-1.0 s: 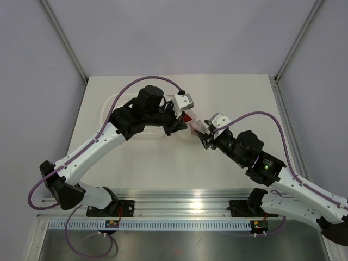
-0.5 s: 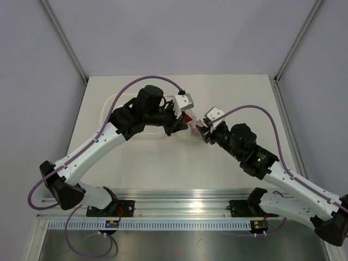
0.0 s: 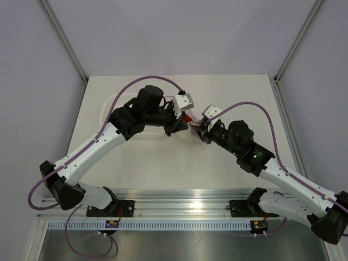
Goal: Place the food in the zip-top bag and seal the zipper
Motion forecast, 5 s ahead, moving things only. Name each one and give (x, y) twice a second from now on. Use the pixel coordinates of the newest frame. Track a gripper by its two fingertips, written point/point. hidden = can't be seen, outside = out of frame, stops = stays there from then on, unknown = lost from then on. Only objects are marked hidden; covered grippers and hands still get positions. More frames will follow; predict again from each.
clear zip-top bag: (188, 125) (189, 125) (187, 130) (186, 132) (186, 133) (187, 134) (188, 133) (189, 132) (196, 133) (200, 131) (201, 129)
red toy lobster: (190, 122) (190, 121) (191, 127) (192, 130) (192, 132) (193, 133) (194, 134) (193, 132) (198, 130) (200, 126) (201, 125)
pale green toy celery: (185, 132) (186, 134) (185, 137) (184, 138) (184, 138) (185, 139) (185, 139) (188, 138) (195, 136) (200, 133) (200, 132)
robot's left gripper: (188, 127)/(188, 127) (185, 119)/(189, 133) (193, 111)/(193, 127) (200, 123)/(197, 134) (202, 126)/(200, 133) (201, 129)/(201, 130) (201, 129)/(201, 130) (203, 126)/(203, 126) (195, 118)/(195, 118) (172, 119)/(172, 119) (165, 115)/(165, 115)
robot's right gripper: (192, 125)/(196, 121) (195, 122)/(195, 122) (195, 127)/(195, 127) (195, 129)/(195, 129) (195, 130)/(195, 130) (195, 129)/(195, 129) (198, 130)/(200, 128) (202, 124)/(202, 124) (215, 117)/(215, 117) (224, 115)/(224, 115) (226, 115)/(226, 115)

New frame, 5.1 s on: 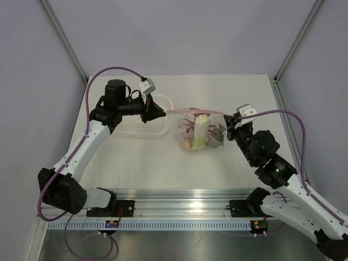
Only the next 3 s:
clear zip-top bag: (201, 129) (209, 108) (227, 106) (223, 134) stops
red toy lobster: (201, 125) (207, 107) (229, 103) (226, 126) stops
pale green toy celery: (201, 132) (209, 112) (226, 114) (224, 129) stops
robot's left gripper: (165, 113)/(165, 113) (180, 82)/(180, 82) (184, 63)/(190, 72) (165, 73)/(176, 83) (140, 112)/(157, 114) (126, 125)/(145, 126) (120, 127)/(140, 127)
robot's right gripper: (226, 114)/(226, 114) (239, 93)/(239, 93) (239, 90)/(263, 88) (237, 104)/(259, 105) (229, 118)/(248, 122) (235, 128)/(254, 134) (241, 129)/(260, 138)

